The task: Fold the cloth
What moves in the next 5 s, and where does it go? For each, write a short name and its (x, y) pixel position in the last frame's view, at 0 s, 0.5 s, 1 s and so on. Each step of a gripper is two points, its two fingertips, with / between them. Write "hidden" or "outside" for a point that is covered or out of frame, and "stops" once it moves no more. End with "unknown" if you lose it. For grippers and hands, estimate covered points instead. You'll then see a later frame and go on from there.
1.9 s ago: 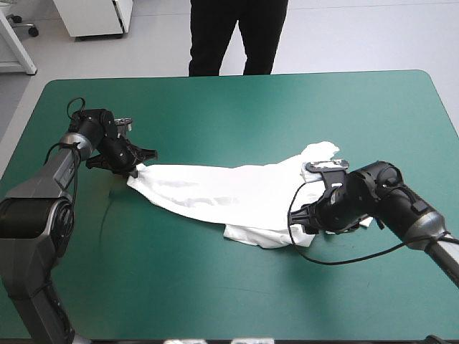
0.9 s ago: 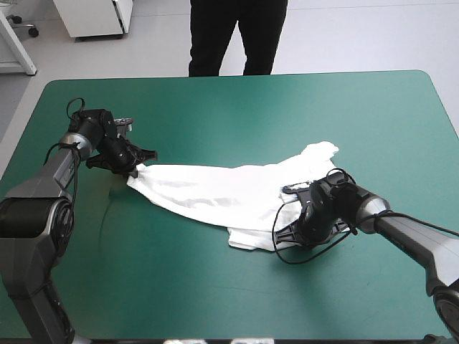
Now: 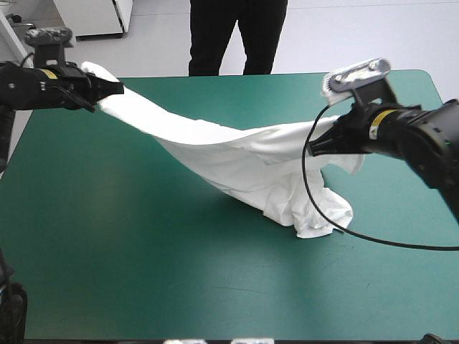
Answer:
white T-shirt: (251, 158) (274, 110) (238, 119) (241, 147) (244, 173) (247, 186) (249, 195) stops
left gripper: (96, 99)/(99, 95) (22, 32)/(25, 27) outside outside (93, 52)/(96, 47) (120, 87)/(123, 84) (128, 106)/(132, 100) (107, 97)/(111, 79) (105, 109)/(113, 83) (171, 204)/(184, 179) (207, 270)/(220, 246)
right gripper: (339, 135)/(336, 130) (415, 23)/(411, 16) outside outside (335, 83)/(333, 78) (328, 102)/(325, 97) (328, 110)/(325, 103) (341, 102)/(338, 85) (352, 100)/(349, 76) (355, 115)/(352, 90) (356, 118)/(353, 92)

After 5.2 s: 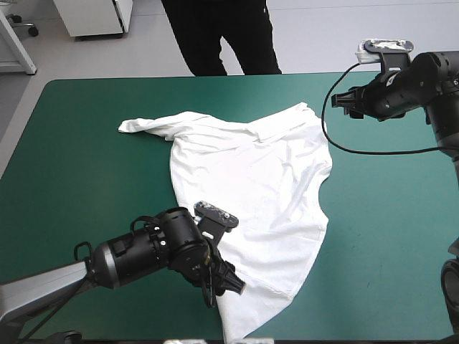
white T-shirt: (247, 196) (247, 196) (247, 196) (247, 196) (247, 196) (247, 196) (247, 196) (249, 184) (253, 142) (246, 105) (236, 95)
left gripper: (219, 295)/(232, 270) (234, 320)/(247, 296) (232, 325)/(242, 308) (233, 318)/(236, 315) (233, 318)/(236, 315) (233, 318)/(236, 315) (233, 318)/(236, 315) (210, 266)/(213, 263) (165, 153)/(168, 149) outside outside
right gripper: (356, 118)/(353, 92) (356, 118)/(353, 92) (354, 118)/(351, 93) (352, 118)/(349, 93) (334, 132)/(331, 110) (322, 137)/(320, 119) (315, 140)/(312, 129) (319, 133)/(317, 130) (342, 97)/(340, 93) outside outside

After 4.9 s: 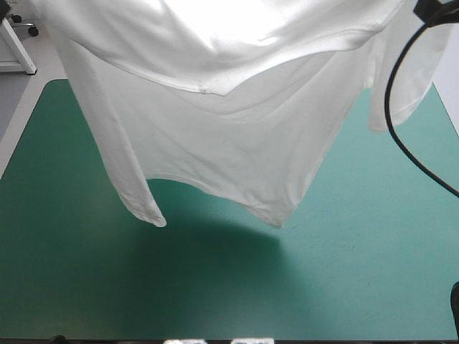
white T-shirt: (234, 86) (245, 127) (254, 168) (258, 199) (254, 204) stops
left gripper: outside outside (72, 62)/(76, 58) (141, 122)/(144, 119) (149, 129)/(152, 126) (144, 144)/(150, 136) (117, 173)/(131, 151) (125, 206)/(138, 185) (147, 239)/(156, 227) (168, 273)/(173, 268) (174, 282)/(178, 279)
right gripper: outside outside outside (352, 89)/(350, 85) (328, 108)/(326, 104) (329, 125)/(327, 117) (362, 140)/(359, 116) (376, 155)/(373, 126) (382, 170)/(380, 141) (388, 186)/(386, 155) (381, 218)/(378, 189)

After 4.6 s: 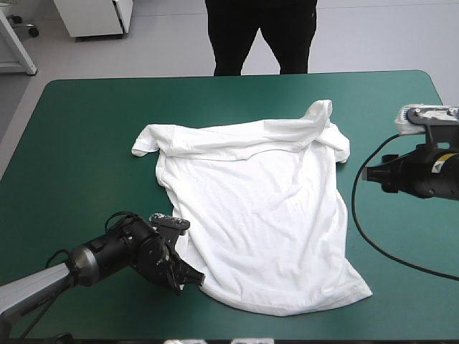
white T-shirt: (253, 206) (253, 206) (253, 206) (253, 206) (252, 197) (252, 152) (238, 100) (235, 94) (237, 88) (239, 67) (241, 45)
left gripper: (174, 282)/(178, 279) (174, 282)/(178, 279) (174, 282)/(178, 279) (174, 281)/(178, 278) (171, 252)/(175, 249) (152, 143)/(156, 140) (112, 45)/(116, 40) outside outside outside outside
right gripper: (390, 190)/(388, 159) (377, 228)/(375, 201) (364, 266)/(361, 243) (352, 293)/(349, 276) (344, 265)/(341, 261) (349, 168)/(347, 163) (378, 54)/(375, 48) outside outside outside outside

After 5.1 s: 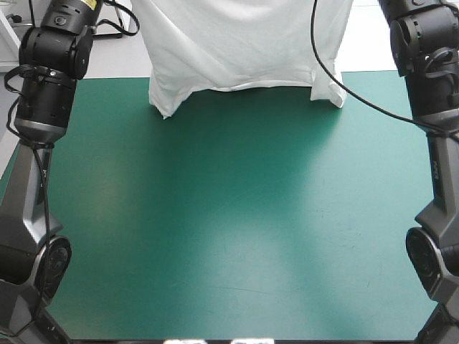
white T-shirt: (241, 42) (242, 84) (242, 126) (245, 165) (247, 184) (247, 192) (248, 197) stops
left gripper: outside outside (141, 201)/(143, 198) (134, 248)/(137, 245) (128, 282)/(131, 279) (130, 258)/(136, 246) (135, 219)/(143, 195) (145, 179)/(152, 157) (162, 182)/(167, 162) (160, 183)/(164, 173) (158, 184)/(161, 182)
right gripper: outside outside (337, 188)/(335, 185) (348, 239)/(346, 235) (361, 273)/(359, 269) (364, 251)/(361, 237) (364, 214)/(361, 186) (356, 195)/(353, 167) (355, 193)/(352, 165) (338, 171)/(335, 147) (322, 155)/(320, 135)

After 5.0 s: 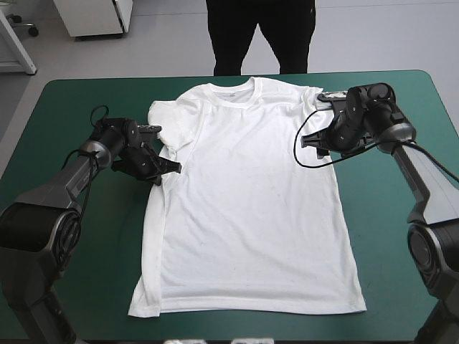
white T-shirt: (248, 198) (248, 198) (248, 198) (248, 189) (246, 160) (241, 133) (236, 106) (237, 119) (238, 135) (240, 153) (240, 179)
left gripper: (158, 184)/(161, 182) (158, 185)/(161, 182) (159, 186)/(162, 184) (152, 151)/(155, 149) (124, 111)/(127, 108) (112, 73)/(116, 69) (102, 36)/(105, 32) (115, 86)/(119, 82) (131, 141)/(134, 138) (142, 192)/(146, 187) (135, 222)/(142, 207)
right gripper: (322, 157)/(320, 138) (321, 165)/(319, 156) (321, 171)/(318, 168) (334, 144)/(332, 140) (358, 112)/(356, 108) (367, 78)/(365, 73) (374, 44)/(372, 39) (363, 87)/(361, 83) (351, 136)/(349, 132) (342, 180)/(340, 175) (347, 206)/(344, 190)

